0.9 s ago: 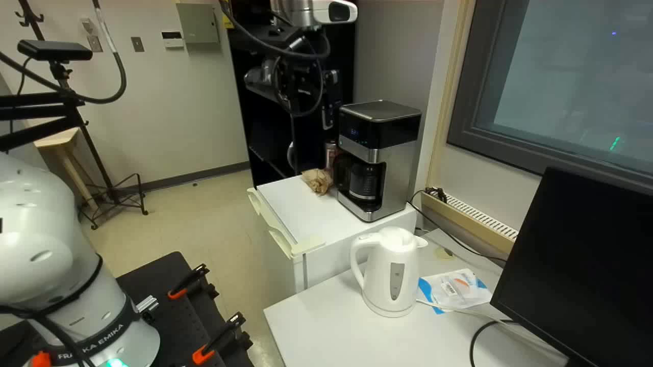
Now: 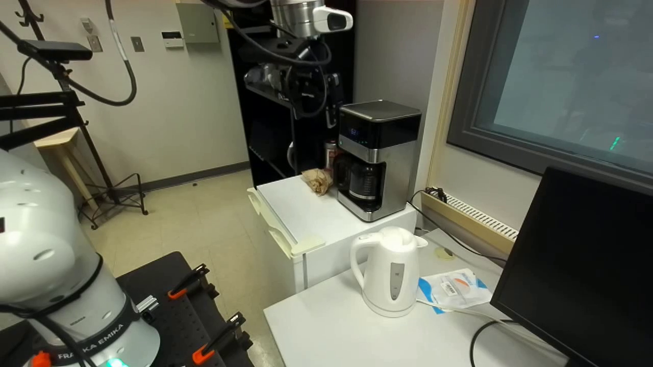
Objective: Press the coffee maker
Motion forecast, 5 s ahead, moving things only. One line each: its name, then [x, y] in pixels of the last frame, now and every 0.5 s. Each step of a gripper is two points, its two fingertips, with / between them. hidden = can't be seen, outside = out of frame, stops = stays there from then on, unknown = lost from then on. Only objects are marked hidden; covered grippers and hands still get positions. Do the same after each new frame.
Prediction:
gripper: [333, 126]/[303, 120] [337, 135]/[310, 132] [345, 149]/[335, 149] [347, 149]/[346, 149] [350, 150]/[350, 150] [358, 147]/[358, 147] [361, 148]/[361, 148] [362, 151]/[362, 151] [362, 155]/[362, 155] [355, 154]/[354, 154] [339, 152]/[338, 152]

